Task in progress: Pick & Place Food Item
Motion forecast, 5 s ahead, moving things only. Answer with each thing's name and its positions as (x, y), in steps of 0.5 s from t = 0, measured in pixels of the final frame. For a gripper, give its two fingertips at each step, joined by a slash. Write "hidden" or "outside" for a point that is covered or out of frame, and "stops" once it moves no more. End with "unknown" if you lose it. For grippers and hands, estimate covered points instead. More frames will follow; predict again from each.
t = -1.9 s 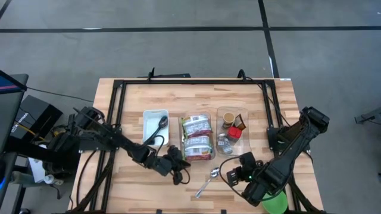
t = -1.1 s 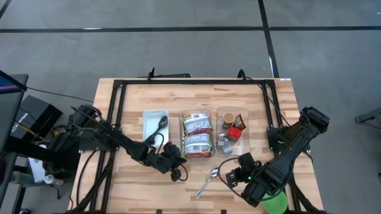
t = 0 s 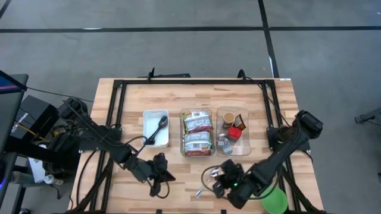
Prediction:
robot's right gripper: (215, 178)/(215, 178) (200, 183)/(200, 183) (201, 181)/(201, 181) (206, 179)/(206, 179) (206, 181)/(206, 181) (206, 181)/(206, 181) (206, 180)/(206, 180) (206, 179)/(206, 179) (213, 182)/(213, 182) (216, 182)/(216, 182) (217, 183)/(217, 183)

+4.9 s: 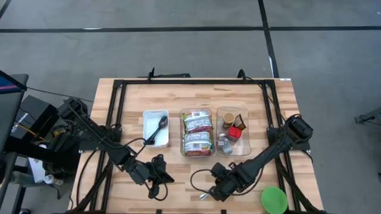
silver metal spoon: (214, 186) (214, 186) (214, 186) (214, 186) (214, 186) (214, 186) (214, 186) (214, 186) (213, 186) (211, 185) (208, 176)
robot's left gripper: (174, 182)/(174, 182) (174, 182)/(174, 182) (174, 181)/(174, 181) (176, 177)/(176, 177) (179, 173)/(179, 173) stops
robot's right gripper: (217, 182)/(217, 182) (221, 193)/(221, 193) (217, 182)/(217, 182) (214, 181)/(214, 181) (217, 186)/(217, 186) (217, 189)/(216, 188) (218, 190)/(215, 186) (219, 189)/(217, 186) (218, 187)/(217, 186) (215, 186)/(215, 186) (212, 175)/(212, 175)

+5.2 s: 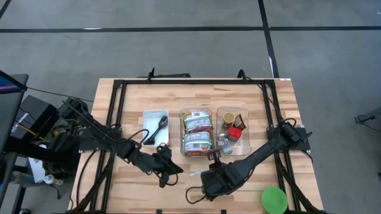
silver metal spoon: (207, 171) (209, 158) (204, 155) (202, 154) (200, 153) (198, 151) (196, 150) (194, 148) (192, 146) stops
robot's left gripper: (183, 171)/(183, 171) (188, 156)/(188, 156) (181, 142)/(181, 142) (181, 144)/(181, 144) (180, 144)/(181, 146) (181, 143)/(182, 146) (180, 146)/(181, 148) stops
robot's right gripper: (211, 168)/(211, 168) (216, 156)/(216, 156) (214, 153)/(214, 153) (210, 152)/(210, 152) (207, 149)/(207, 149) (202, 148)/(202, 148) (197, 146)/(197, 145) (194, 145)/(194, 144) (193, 144)/(193, 143) stops

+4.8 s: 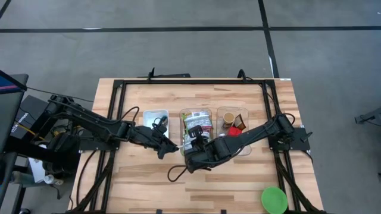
silver metal spoon: (191, 144) (191, 144) (191, 143) (189, 139) (178, 122) (167, 118) (156, 122) (153, 123) (154, 126) (156, 129) (156, 130)
robot's left gripper: (178, 146)/(179, 149) (178, 148)/(178, 148) (178, 147)/(178, 147) (178, 145)/(178, 145) (170, 128)/(170, 128) (157, 125)/(157, 125) (149, 128)/(149, 128) (146, 130)/(146, 130) (147, 132)/(147, 132) stops
robot's right gripper: (192, 142)/(192, 142) (192, 143)/(192, 143) (192, 145)/(191, 142) (195, 139)/(195, 135) (202, 131)/(202, 131) stops

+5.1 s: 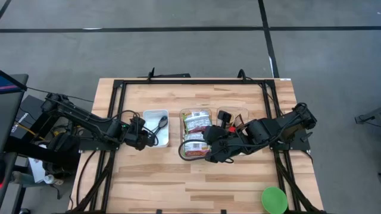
robot's left gripper: (149, 133)/(150, 134) (148, 135)/(150, 136) (151, 133)/(154, 135) (168, 129)/(168, 130) (168, 134)/(168, 134) stops
robot's right gripper: (203, 132)/(203, 132) (203, 132)/(203, 132) (203, 132)/(203, 132) (202, 131)/(202, 131) (194, 142)/(194, 142) (187, 158)/(187, 158) (188, 173)/(188, 173) (187, 157)/(187, 157) (188, 153)/(188, 153) (188, 150)/(188, 150) (197, 133)/(197, 133)

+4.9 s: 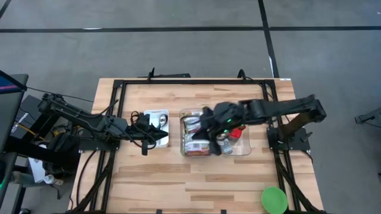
robot's left gripper: (168, 134)/(168, 134) (168, 134)/(168, 134) (168, 134)/(168, 134) (168, 133)/(168, 133) (154, 116)/(154, 116) (131, 105)/(131, 106) (121, 102)/(120, 102) (116, 101)/(116, 101) (125, 105)/(125, 106) (137, 113)/(137, 113) (145, 119)/(145, 120)
robot's right gripper: (192, 137)/(192, 137) (225, 113)/(225, 113) (238, 107)/(238, 107) (239, 117)/(239, 117) (258, 114)/(258, 114) (262, 111)/(262, 111) (261, 111)/(261, 111) (261, 112)/(261, 112) (264, 109)/(264, 109) (253, 115)/(253, 115) (246, 120)/(246, 120)

